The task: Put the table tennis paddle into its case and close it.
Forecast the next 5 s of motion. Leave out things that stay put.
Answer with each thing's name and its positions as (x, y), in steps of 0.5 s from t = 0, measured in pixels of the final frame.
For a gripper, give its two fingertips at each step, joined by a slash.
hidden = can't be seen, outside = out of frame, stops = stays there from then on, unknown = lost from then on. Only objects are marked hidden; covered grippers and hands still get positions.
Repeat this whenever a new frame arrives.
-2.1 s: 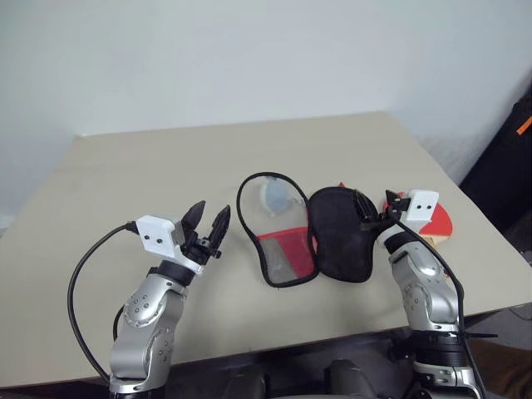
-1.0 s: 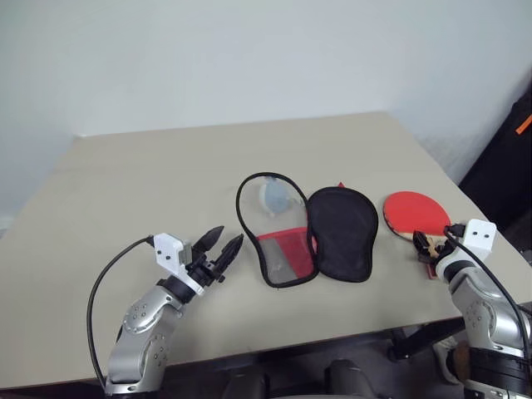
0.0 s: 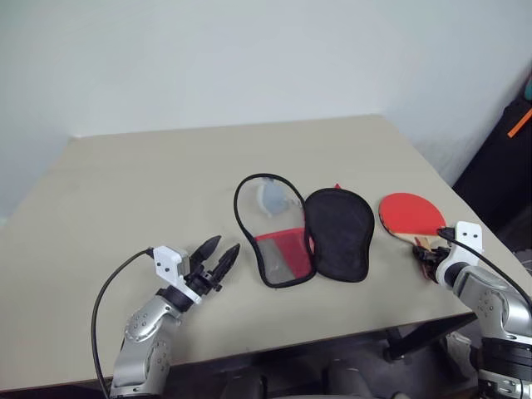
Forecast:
red table tennis paddle: (414, 224) (395, 223) (370, 221) (346, 219) (349, 221) stops
red and black paddle case: (306, 232) (306, 232) (306, 232) (306, 232) (311, 231) (320, 229) (333, 228) (344, 228) (348, 232) stops
left gripper: (221, 235)/(239, 244) (223, 233)/(242, 242) (226, 231)/(245, 240) (229, 229)/(248, 239) (230, 226)/(249, 234) (250, 224)/(267, 234) (283, 221)/(297, 235) (308, 223)/(320, 238) (308, 243)/(320, 252) (332, 257)/(339, 260) (334, 262)/(340, 263)
right gripper: (414, 247)/(429, 247) (396, 246)/(408, 245) (372, 245)/(384, 244) (347, 244)/(361, 243) (346, 244)/(362, 242) (350, 222)/(381, 223) (370, 194)/(403, 196) (389, 171)/(424, 176) (400, 174)/(433, 185) (396, 191)/(431, 199) (394, 197)/(429, 203)

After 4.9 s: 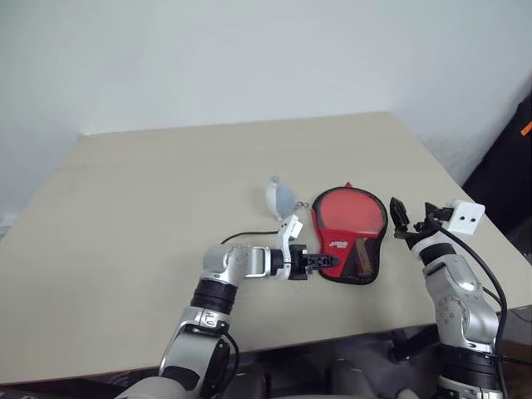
red table tennis paddle: (352, 221) (352, 221) (353, 221) (353, 222) (353, 223) (354, 224) (323, 242) (313, 249) (308, 270) stops
red and black paddle case: (350, 233) (349, 233) (350, 233) (350, 233) (350, 233) (352, 232) (320, 251) (309, 261) (303, 284) stops
blue and white plush keychain: (280, 198) (280, 198) (280, 198) (280, 198) (280, 198) (282, 199) (269, 199) (254, 208) (257, 214) (258, 219) (259, 222)
left gripper: (335, 260)/(341, 262) (328, 265)/(333, 265) (315, 261)/(320, 260) (332, 267)/(338, 264) (349, 273)/(356, 268) (341, 269)/(345, 267) (293, 290)/(298, 288) (283, 303)/(288, 300) (269, 337)/(274, 333) (274, 339)/(281, 336) (274, 337)/(280, 334)
right gripper: (392, 197)/(426, 203) (401, 198)/(436, 205) (404, 203)/(439, 210) (403, 206)/(438, 213) (402, 209)/(436, 215) (402, 208)/(437, 214) (402, 211)/(437, 217) (402, 214)/(439, 218) (402, 217)/(439, 220) stops

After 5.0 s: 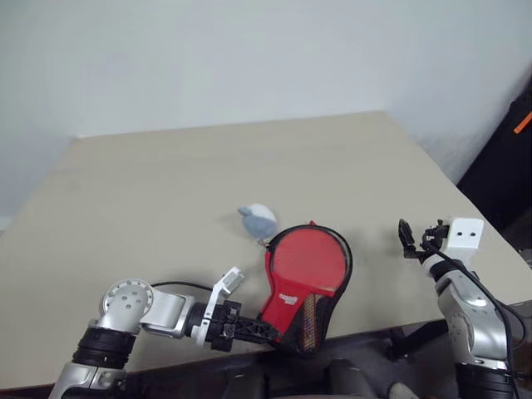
blue and white plush keychain: (259, 222) (259, 222) (259, 222) (258, 222) (258, 222) (257, 222) (255, 219) (272, 203) (329, 216) (387, 229) (372, 278)
left gripper: (274, 337)/(280, 334) (268, 305)/(274, 303) (262, 273)/(268, 272) (279, 258)/(286, 269) (293, 266)/(301, 282) (292, 264)/(300, 281) (293, 262)/(302, 279) stops
right gripper: (401, 219)/(439, 219) (387, 211)/(423, 210) (374, 203)/(407, 201) (337, 203)/(364, 198) (289, 214)/(312, 202) (258, 224)/(276, 209) (258, 222)/(268, 214) (278, 200)/(283, 199) (336, 217)/(341, 216) (394, 233)/(399, 233) (380, 287)/(389, 283)

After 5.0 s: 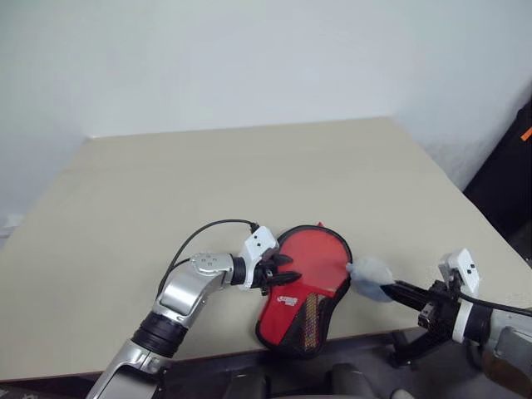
red and black paddle case: (306, 288) (306, 288) (305, 290) (304, 291) (304, 291) (304, 291) (304, 290) (304, 290) (304, 289) (303, 288) (306, 277)
blue and white plush keychain: (372, 278) (359, 314) (339, 347) (328, 355) (332, 320) (328, 310) (315, 348) (303, 387) (325, 376) (331, 362) (325, 355)
left gripper: (293, 259)/(302, 275) (293, 260)/(302, 276) (293, 262)/(301, 278) (291, 263)/(300, 279) (289, 263)/(298, 279) (287, 260)/(297, 275) (284, 254)/(294, 266) (281, 248)/(292, 258) (278, 254)/(288, 263) (271, 258)/(279, 266) (272, 257)/(280, 265)
right gripper: (380, 287)/(389, 283) (369, 334)/(378, 325) (352, 370)/(361, 359) (342, 371)/(351, 361) (345, 323)/(355, 318) (348, 286)/(356, 284) (356, 267)/(366, 265) (365, 249)/(375, 246) (340, 240)/(356, 240) (327, 243)/(342, 244) (338, 233)/(343, 235)

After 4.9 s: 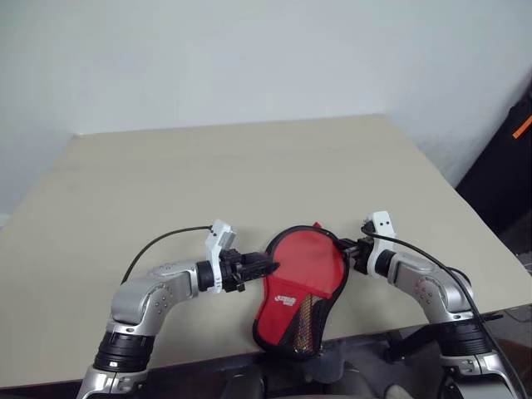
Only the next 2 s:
red table tennis paddle: (308, 274) (322, 222) (348, 216) (342, 220) (339, 219)
red and black paddle case: (303, 288) (318, 229) (345, 218) (338, 221) (336, 220)
blue and white plush keychain: (322, 361) (334, 334) (304, 233) (283, 253) (278, 260)
left gripper: (272, 257)/(280, 265) (272, 257)/(282, 264) (270, 257)/(281, 264) (255, 255)/(265, 261) (231, 260)/(240, 265)
right gripper: (334, 243)/(339, 244) (356, 192)/(359, 195) (386, 204)/(389, 209) (376, 206)/(388, 211) (388, 182)/(407, 190)

